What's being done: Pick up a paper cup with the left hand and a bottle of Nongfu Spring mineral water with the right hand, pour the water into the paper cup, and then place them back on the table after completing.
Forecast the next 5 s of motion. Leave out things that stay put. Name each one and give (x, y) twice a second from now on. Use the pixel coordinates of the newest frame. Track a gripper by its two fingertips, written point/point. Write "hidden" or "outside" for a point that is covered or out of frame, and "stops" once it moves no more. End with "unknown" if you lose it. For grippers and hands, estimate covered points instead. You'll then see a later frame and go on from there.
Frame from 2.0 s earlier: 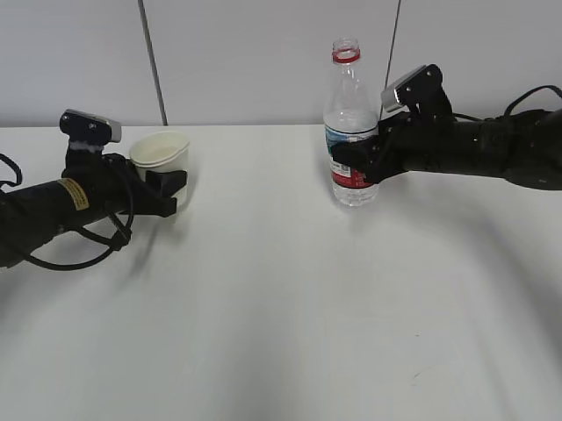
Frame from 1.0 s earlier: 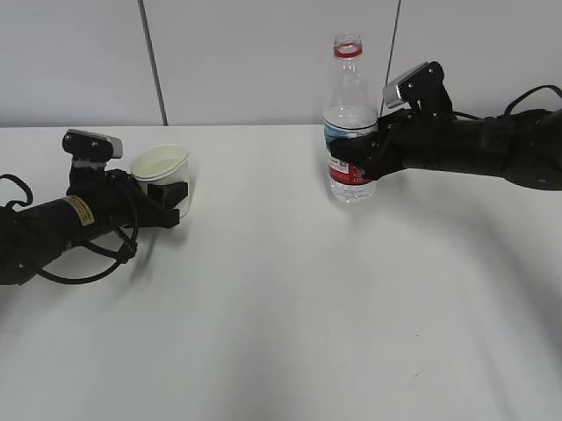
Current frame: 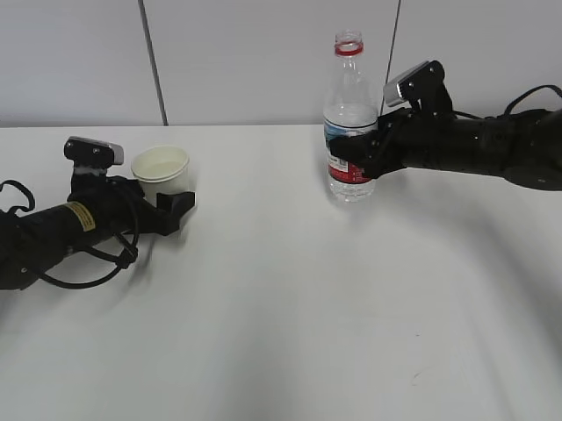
clear water bottle with red label: (350, 123) (350, 123) (349, 132) (347, 140) stops
robot's left gripper: (159, 188)/(188, 196) (159, 184)/(190, 193) (157, 177)/(188, 185) (157, 177)/(188, 186) (146, 183)/(179, 191) (129, 192)/(163, 200) (124, 180)/(159, 189) stops
robot's right gripper: (338, 145)/(356, 130) (338, 146)/(356, 131) (333, 161)/(351, 150) (332, 160)/(350, 149) (332, 160)/(350, 149) (332, 161)/(350, 150) (331, 162)/(351, 150) (329, 175)/(355, 159) (343, 180)/(370, 164) (346, 199)/(369, 184) (360, 194)/(386, 180)

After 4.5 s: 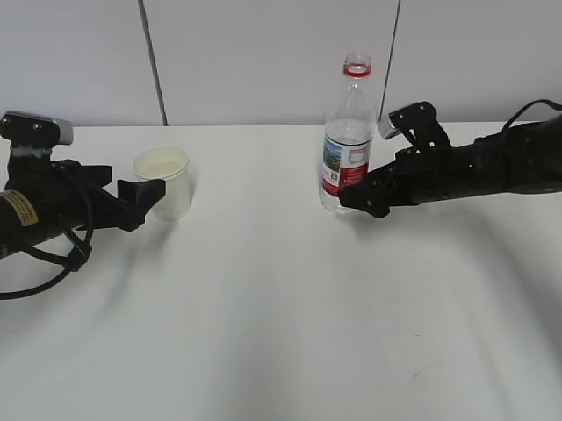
robot's left gripper: (121, 176)/(157, 185) (122, 177)/(158, 186) (123, 179)/(158, 189) (123, 180)/(158, 189) (122, 186)/(157, 194) (109, 171)/(146, 177) (42, 156)/(88, 153) outside/(25, 156) outside/(27, 130) outside/(1, 151) outside
robot's right gripper: (346, 198)/(369, 184) (360, 194)/(385, 181) (388, 177)/(416, 166) (419, 143)/(455, 141) (425, 110)/(461, 107) (426, 99)/(463, 95) (427, 102)/(464, 97) (427, 101)/(464, 98) (426, 101)/(463, 98) (426, 104)/(463, 102) (427, 98)/(464, 98)

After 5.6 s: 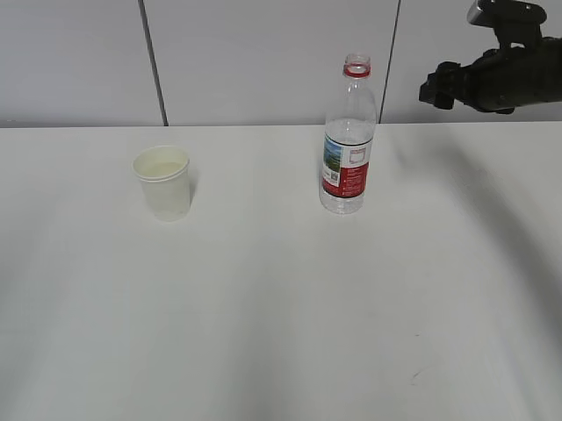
robot's right gripper: (426, 97)/(463, 99) (424, 98)/(460, 100) (422, 100)/(458, 100) (437, 93)/(476, 91) (453, 103)/(495, 100) (478, 110)/(524, 107) (507, 110)/(558, 107) (542, 130)/outside (556, 131)/outside outside outside

